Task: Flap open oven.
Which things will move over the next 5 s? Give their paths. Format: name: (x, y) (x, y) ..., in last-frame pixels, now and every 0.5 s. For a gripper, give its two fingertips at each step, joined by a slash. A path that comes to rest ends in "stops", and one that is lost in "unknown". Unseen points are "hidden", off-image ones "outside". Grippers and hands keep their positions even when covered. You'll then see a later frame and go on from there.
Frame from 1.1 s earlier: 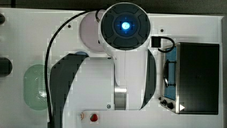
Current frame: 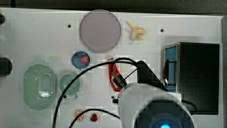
blue oven door: (170, 73) (170, 73) (170, 73) (170, 73) (170, 73) (170, 73) (170, 73) (164, 73) (158, 73) (154, 72) (152, 72)
gripper: (131, 96)/(125, 88) (140, 92)/(135, 86) (166, 80)/(159, 77) (179, 76)/(172, 74) (180, 78)/(174, 77) (176, 78)/(170, 77) (174, 76)/(169, 76) (166, 74)/(160, 74) (151, 72)/(146, 73) (142, 74)/(137, 74) (138, 74)/(134, 74)

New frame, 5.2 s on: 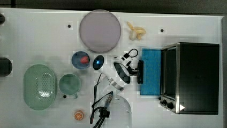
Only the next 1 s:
gripper: (138, 74)/(134, 74) (128, 69)/(124, 68) (125, 56)/(121, 52)

